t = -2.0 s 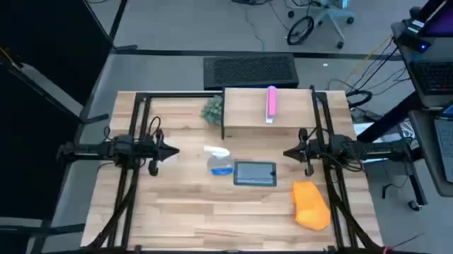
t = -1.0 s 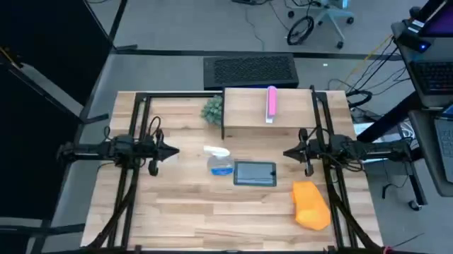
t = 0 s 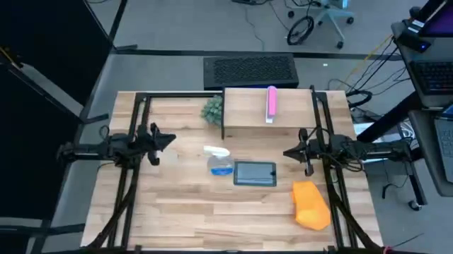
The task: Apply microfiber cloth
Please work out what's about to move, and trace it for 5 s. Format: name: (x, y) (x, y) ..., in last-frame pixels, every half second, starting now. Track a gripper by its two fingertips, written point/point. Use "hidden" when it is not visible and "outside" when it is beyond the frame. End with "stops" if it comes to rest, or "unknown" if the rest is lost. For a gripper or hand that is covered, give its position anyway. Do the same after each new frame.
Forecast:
black tablet: (255, 174) (255, 174) (255, 174) (255, 174) (255, 174) (254, 175) (253, 186) (254, 203) (256, 205) (258, 205) (259, 206)
left gripper: (176, 135)/(176, 138) (168, 128)/(168, 131) (190, 162)/(189, 164) (199, 188)/(198, 190) (214, 192)/(213, 194) (218, 188)/(217, 192) (229, 193)/(228, 198) (231, 197)/(230, 201) (236, 202)/(234, 205) (243, 204)/(241, 207) (250, 207)/(248, 210)
right gripper: (283, 152)/(283, 155) (283, 152)/(283, 155) (285, 149)/(285, 151) (281, 150)/(282, 153) (270, 167)/(270, 169) (261, 178)/(261, 181) (258, 192)/(258, 195) (263, 208)/(264, 211) (270, 205)/(270, 208) stops

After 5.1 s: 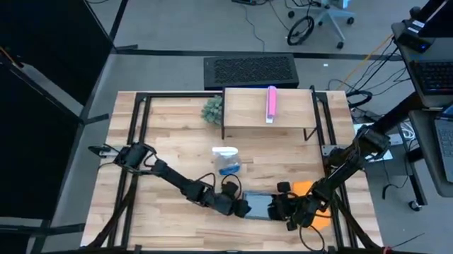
black tablet: (260, 206) (258, 206) (256, 206) (253, 207) (232, 202) (210, 197) (189, 193) (194, 180) (198, 170) (198, 175) (202, 194)
left gripper: (251, 207)/(249, 210) (251, 207)/(249, 210) (251, 207)/(249, 210) (251, 207)/(248, 210) (229, 203)/(229, 206) (208, 199)/(209, 202) (186, 195)/(189, 198) (190, 183)/(194, 186) (194, 173)/(197, 176) (194, 177)/(197, 180) (195, 194)/(197, 197)
right gripper: (268, 205)/(268, 210) (270, 205)/(270, 211) (272, 205)/(272, 213) (275, 205)/(275, 214) (268, 186)/(267, 196) (260, 168)/(260, 177) (253, 149)/(253, 158) (247, 157)/(246, 166) (242, 165)/(241, 173) (244, 163)/(244, 171) (240, 152)/(239, 160)

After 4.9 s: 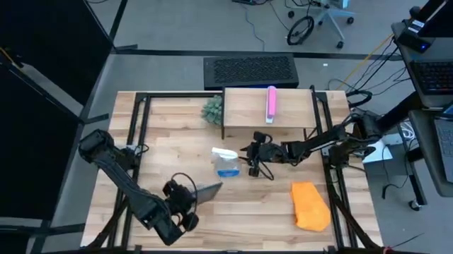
black tablet: (202, 195) (202, 186) (202, 186) (201, 187) stops
left gripper: (195, 195)/(197, 199) (197, 187)/(200, 190) (197, 187)/(200, 190) (196, 188)/(198, 190) (194, 188)/(196, 191) stops
right gripper: (240, 150)/(239, 157) (239, 163)/(239, 171) (240, 169)/(240, 177) (241, 169)/(241, 178) (247, 159)/(246, 172) (251, 150)/(250, 166) stops

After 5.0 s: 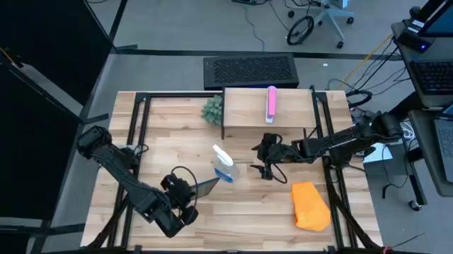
black tablet: (200, 190) (198, 187) (198, 184) (198, 183) (198, 181) (197, 174) (193, 174) (184, 170) (180, 162) (180, 152) (186, 141)
left gripper: (194, 191)/(196, 194) (192, 188)/(194, 191) (192, 185)/(194, 188) (192, 185)/(194, 188) (192, 183)/(194, 186) (191, 177)/(193, 180) (188, 177)/(190, 180) (177, 173)/(179, 175) (172, 164)/(174, 167) (172, 154)/(174, 157) (180, 142)/(181, 145)
right gripper: (251, 149)/(250, 166) (247, 153)/(245, 169) (238, 161)/(236, 177) (235, 167)/(234, 184) (233, 171)/(232, 188) (232, 167)/(230, 184) (230, 176)/(228, 193) (238, 168)/(238, 187) (243, 154)/(242, 175) (241, 149)/(240, 171) (236, 147)/(234, 169)

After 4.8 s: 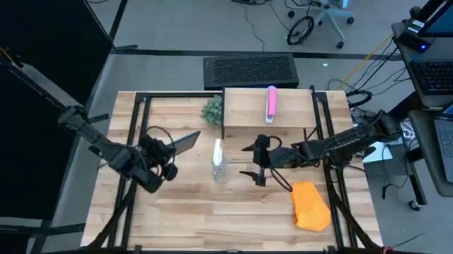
black tablet: (182, 145) (192, 134) (195, 131) (203, 131) (207, 132) (198, 131) (189, 129) (189, 148) (193, 172) (203, 193) (222, 210)
clear spray bottle: (219, 163) (219, 163) (218, 163) (218, 164) (222, 166) (231, 169) (239, 172) (239, 169) (236, 164) stops
left gripper: (175, 147)/(177, 150) (187, 135)/(188, 138) (191, 131)/(192, 134) (198, 131)/(199, 134) (200, 132)/(200, 136) (191, 131)/(192, 134) (183, 129)/(184, 133) (185, 147)/(185, 151) (190, 170)/(189, 173) (201, 190)/(199, 194) (219, 208)/(217, 211)
right gripper: (241, 150)/(239, 172) (228, 143)/(225, 164) (220, 143)/(214, 165) (216, 144)/(210, 165) (219, 144)/(214, 165) (227, 142)/(224, 164) (236, 141)/(234, 163) (249, 151)/(247, 170) (263, 164)/(260, 180) (274, 175)/(270, 191) (280, 185)/(277, 203)

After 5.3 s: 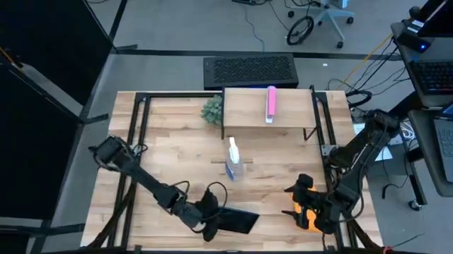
black tablet: (234, 220) (239, 217) (243, 216) (246, 222) (248, 225) (248, 225) (248, 224) (252, 221) (255, 217) stops
left gripper: (230, 218)/(229, 222) (235, 216)/(234, 219) (238, 215)/(237, 219) (234, 218)/(235, 227) (232, 227)/(234, 235) (234, 235)/(236, 239) (235, 233)/(237, 236) (238, 223)/(239, 226) (242, 218)/(242, 221) stops
right gripper: (284, 190)/(281, 211) (283, 195)/(280, 215) (283, 199)/(280, 218) (286, 197)/(283, 216) (284, 200)/(282, 219) (273, 207)/(272, 225) (264, 212)/(263, 224) (267, 218)/(268, 226) (285, 211)/(287, 222) (299, 201)/(303, 219) (297, 202)/(299, 216)

